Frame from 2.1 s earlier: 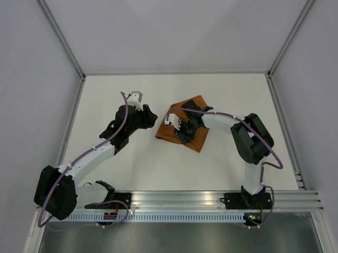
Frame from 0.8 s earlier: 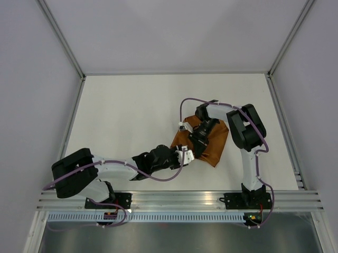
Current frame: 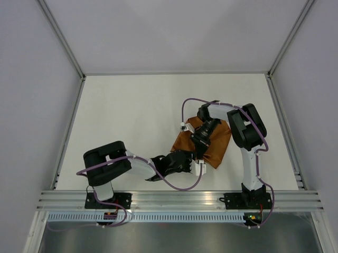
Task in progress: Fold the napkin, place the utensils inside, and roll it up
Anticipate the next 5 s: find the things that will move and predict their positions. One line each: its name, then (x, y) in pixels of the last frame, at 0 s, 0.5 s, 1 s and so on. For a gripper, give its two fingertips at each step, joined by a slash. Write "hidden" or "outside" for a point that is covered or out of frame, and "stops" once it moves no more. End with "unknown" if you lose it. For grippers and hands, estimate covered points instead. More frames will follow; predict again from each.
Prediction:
orange-brown cloth napkin: (204, 141) (206, 142) (204, 137) (201, 136) (199, 136) (199, 135) (198, 134) (197, 134) (196, 134) (195, 135) (192, 135)
robot's left gripper: (194, 152)/(194, 161) (195, 155)/(195, 157) (199, 156)/(199, 156) (199, 159)/(199, 159) (197, 155)/(197, 155) (200, 154)/(200, 154) (199, 152)/(199, 152) (199, 154)/(199, 154) (198, 154)/(198, 154) (196, 155)/(196, 155) (195, 156)/(195, 156)
robot's right gripper: (198, 158)/(199, 157) (199, 159)/(200, 158) (203, 157)/(204, 154) (211, 142)/(213, 137) (218, 137)/(221, 131) (205, 151)/(207, 142) (201, 159)/(201, 150) (200, 157)/(200, 148) (199, 156)/(199, 146) (200, 160)/(199, 149) (199, 164)/(198, 153)

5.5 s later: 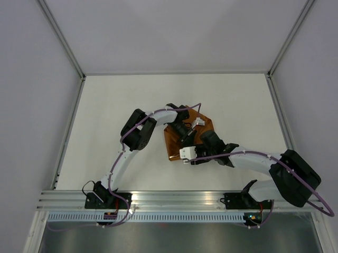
orange-brown cloth napkin: (190, 135) (189, 134) (189, 133) (190, 135) (195, 140) (198, 144) (198, 144) (199, 144) stops
robot's left gripper: (193, 155)/(193, 155) (191, 154)/(192, 154) (192, 144)/(193, 144) (180, 123)/(181, 123) (172, 128)/(175, 129) (187, 146)/(190, 152) (194, 161)/(196, 167) (197, 163)/(198, 165) (200, 164)/(200, 164) stops
robot's right gripper: (195, 157)/(194, 150) (193, 154)/(193, 152) (193, 153)/(193, 151) (194, 152)/(193, 151) (199, 161)/(199, 160) (201, 164)/(200, 163) (201, 163)/(201, 163) (201, 164)/(201, 164) (204, 164)/(204, 162) (211, 136)/(213, 132) (214, 149)/(216, 140)

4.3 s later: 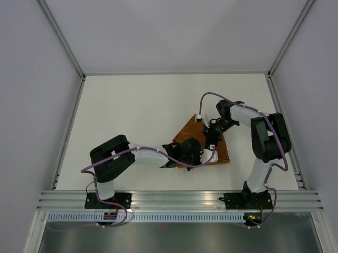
orange-brown cloth napkin: (201, 144) (201, 145) (201, 145) (199, 146) (197, 145) (194, 144) (192, 142) (195, 143) (197, 146) stops
robot's left gripper: (201, 164)/(201, 164) (200, 164)/(200, 164) (199, 165)/(199, 165) (199, 166)/(199, 166) (198, 164)/(199, 165) (195, 154)/(196, 155) (173, 122)/(176, 124) (181, 138)/(184, 142) (191, 162)/(194, 168) (195, 160)/(197, 169) (196, 159)/(197, 165)
robot's right gripper: (205, 149)/(206, 146) (216, 138)/(218, 132) (207, 164)/(207, 154) (204, 168)/(203, 158) (201, 165)/(201, 162) (197, 162)/(197, 160) (196, 159)/(196, 158) (198, 161)/(197, 160) (199, 164)/(199, 163) stops

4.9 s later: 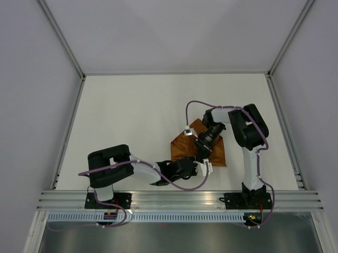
robot's left gripper: (196, 158)/(197, 165) (199, 162)/(199, 165) (198, 162)/(199, 164) (198, 165)/(198, 165) (198, 165)/(198, 165) (198, 165)/(198, 166) (198, 166)/(198, 166) (196, 165)/(198, 166) (186, 146)/(189, 148) (171, 127)/(175, 129) (182, 144)/(186, 149)
robot's right gripper: (200, 164)/(200, 164) (201, 165)/(202, 164) (202, 154)/(204, 149) (209, 148)/(211, 140) (206, 160)/(208, 149) (202, 168)/(202, 156) (201, 170)/(200, 161) (199, 166)/(198, 163) (195, 164)/(195, 162) (195, 162)/(195, 161) (199, 166)/(198, 165)

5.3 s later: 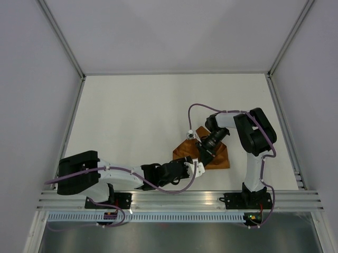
orange-brown cloth napkin: (202, 152) (202, 152) (203, 152) (203, 152) (204, 152) (205, 152) (204, 150) (200, 148) (199, 148) stops
robot's left gripper: (190, 159)/(193, 166) (193, 164)/(195, 172) (197, 162)/(199, 170) (200, 165)/(201, 169) (202, 167)/(202, 167) (202, 165)/(202, 166) (202, 163)/(202, 163) (198, 159)/(198, 159) (197, 159)/(197, 159) (196, 159)/(196, 159) (191, 149)/(193, 149)
robot's right gripper: (201, 167)/(200, 166) (201, 168)/(201, 167) (201, 168)/(201, 167) (202, 168)/(202, 167) (203, 168)/(204, 165) (206, 147)/(208, 142) (221, 129)/(224, 123) (209, 160)/(211, 149) (202, 164)/(202, 152) (200, 159)/(200, 155) (198, 159)/(198, 156)

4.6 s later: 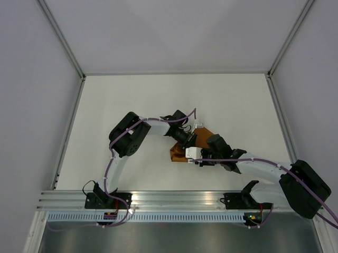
robot's left gripper: (196, 159)/(197, 159) (190, 145)/(192, 146) (175, 130)/(178, 132) (186, 148)/(189, 153) (195, 159)/(197, 167) (198, 159)/(200, 165) (201, 162)/(201, 162) (201, 156)/(201, 156) (201, 153)/(201, 153) (201, 154)/(201, 154) (199, 159)/(199, 160)
robot's right gripper: (200, 159)/(200, 155) (198, 159)/(198, 156) (198, 157)/(197, 154) (198, 160)/(198, 159) (200, 163)/(200, 162) (200, 163)/(200, 162) (202, 164)/(202, 161) (207, 144)/(210, 136) (220, 138)/(225, 130) (207, 158)/(210, 145) (201, 160)/(201, 150)

